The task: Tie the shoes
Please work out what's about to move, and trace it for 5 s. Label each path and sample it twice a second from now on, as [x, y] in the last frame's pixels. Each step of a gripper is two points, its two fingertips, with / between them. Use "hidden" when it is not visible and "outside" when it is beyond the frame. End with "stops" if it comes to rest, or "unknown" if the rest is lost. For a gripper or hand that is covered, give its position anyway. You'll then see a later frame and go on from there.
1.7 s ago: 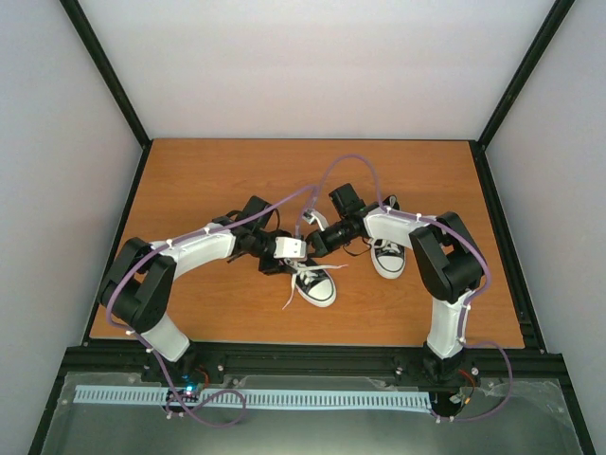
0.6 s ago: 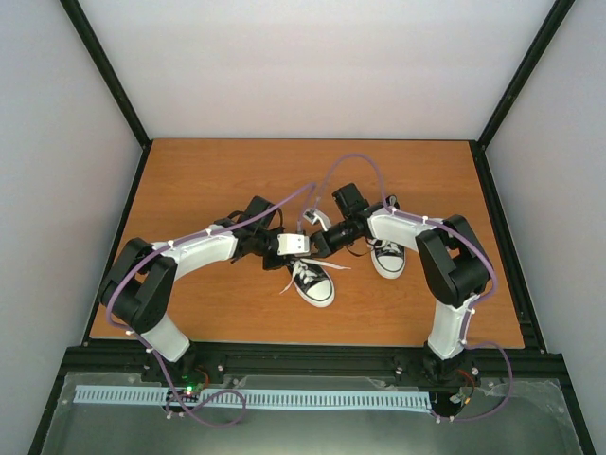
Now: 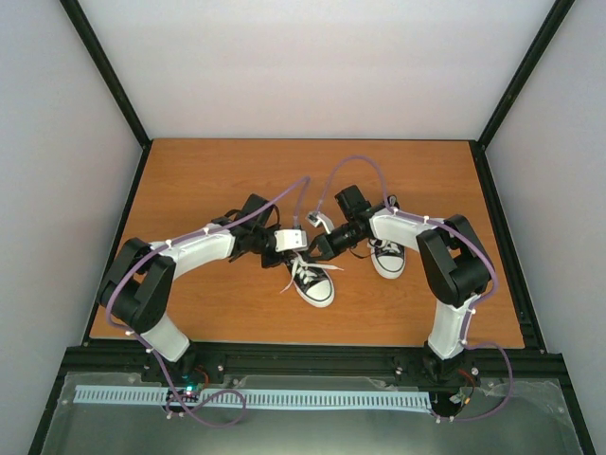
robot's left gripper: [295, 252]/[295, 255] [294, 252]/[294, 253] [294, 252]/[294, 253] [294, 252]/[294, 253] [294, 253]/[294, 253] [292, 250]/[293, 256] [287, 254]/[287, 255] [285, 256]/[285, 257] [279, 264]/[279, 264] [278, 257]/[278, 270] [282, 252]/[282, 264]
robot's right gripper: [304, 259]/[304, 259] [313, 244]/[316, 243] [301, 248]/[302, 248] [300, 254]/[301, 254] [297, 256]/[298, 256] [300, 252]/[300, 252] [302, 253]/[302, 253] [303, 253]/[303, 253] [307, 247]/[307, 247] [303, 243]/[304, 243] [290, 246]/[293, 245]

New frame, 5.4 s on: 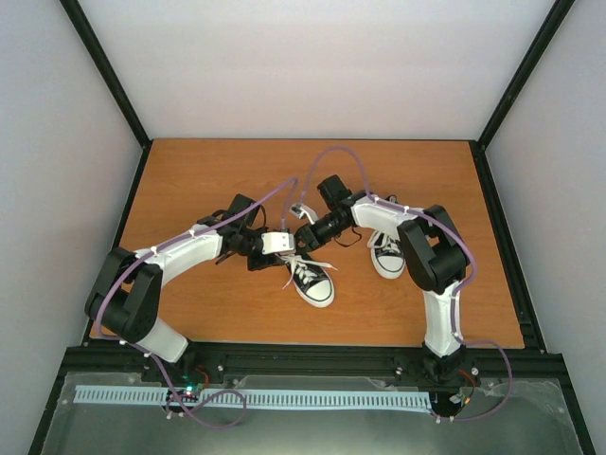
robot's right gripper: [287, 252]/[291, 250] [287, 255]/[290, 254] [290, 255]/[290, 255] [292, 252]/[292, 252] [293, 250]/[293, 250] [297, 249]/[297, 249] stops

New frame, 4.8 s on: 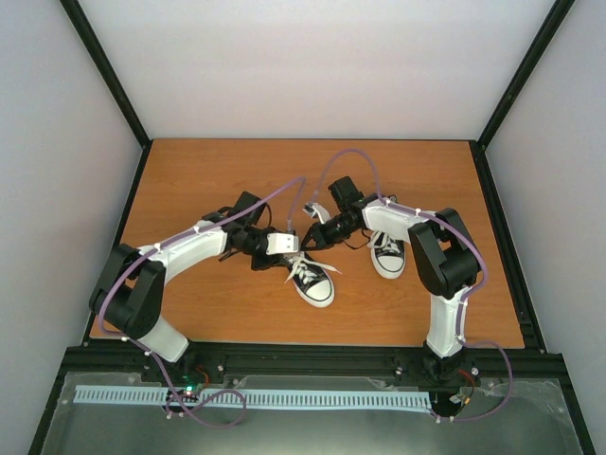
robot's left gripper: [289, 256]/[289, 265] [292, 262]/[292, 263] [286, 265]/[286, 266] [283, 267]/[282, 267] [283, 269]/[283, 271] [281, 265]/[279, 277] [278, 259]/[277, 273] [284, 255]/[284, 263] [279, 270]/[278, 270] [279, 269]/[279, 269] [298, 267]/[297, 268]
robot's right gripper: [301, 249]/[301, 249] [302, 250]/[302, 250] [307, 257]/[308, 257] [305, 253]/[305, 253] [300, 248]/[301, 248] [300, 249]/[300, 249] [300, 248]/[300, 248] [300, 248]/[300, 248] [307, 251]/[307, 251] [312, 254]/[312, 254] [296, 242]/[296, 242]

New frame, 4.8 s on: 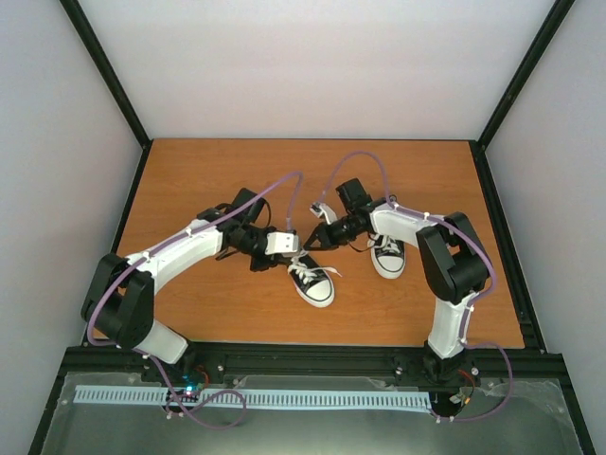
robot's left gripper: [291, 263]/[291, 264] [302, 262]/[302, 264] [304, 249]/[305, 251] [305, 245]/[306, 248] [301, 242]/[307, 257] [283, 233]/[295, 247] [280, 246]/[285, 251] [287, 242]/[287, 242] [287, 245]/[288, 246] [266, 249]/[272, 255] [271, 251]/[275, 258]
robot's right gripper: [305, 248]/[305, 248] [293, 242]/[293, 242] [301, 239]/[306, 238] [315, 249]/[321, 247] [316, 248]/[323, 240] [316, 245]/[324, 236] [315, 244]/[322, 236] [304, 240]/[310, 233] [298, 245]/[302, 239] [292, 244]/[297, 238] [290, 247]/[292, 243]

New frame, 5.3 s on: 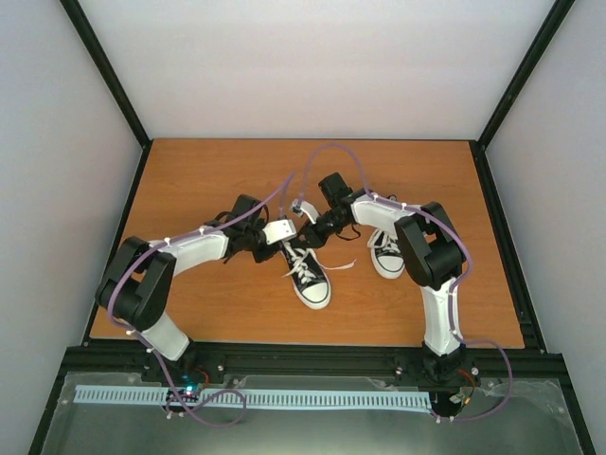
robot's left gripper: [280, 240]/[283, 248] [285, 247]/[288, 258] [289, 239]/[295, 255] [282, 268]/[288, 288] [287, 247]/[299, 263] [282, 238]/[295, 259] [277, 242]/[296, 256] [280, 252]/[297, 265] [290, 248]/[301, 257] [298, 253]/[298, 253] [299, 254]/[299, 254]
robot's right gripper: [292, 247]/[293, 245] [301, 241]/[302, 241] [300, 247]/[300, 247] [299, 248]/[299, 247] [303, 262]/[303, 262] [295, 253]/[295, 253] [292, 246]/[293, 246] [292, 248]/[292, 248] [291, 248]/[291, 248] [296, 247]/[298, 247] [289, 242]/[295, 239]

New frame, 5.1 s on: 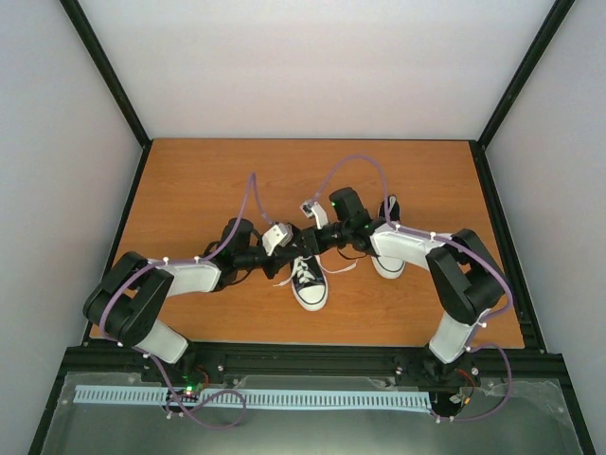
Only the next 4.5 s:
robot's right gripper: [288, 247]/[293, 244] [293, 245]/[293, 245] [299, 247]/[306, 245] [339, 257]/[356, 253] [336, 271]/[346, 258] [348, 268]/[348, 268] [281, 205]/[281, 205] [257, 213]/[268, 211] [271, 199]/[284, 196] [305, 206]/[318, 204]

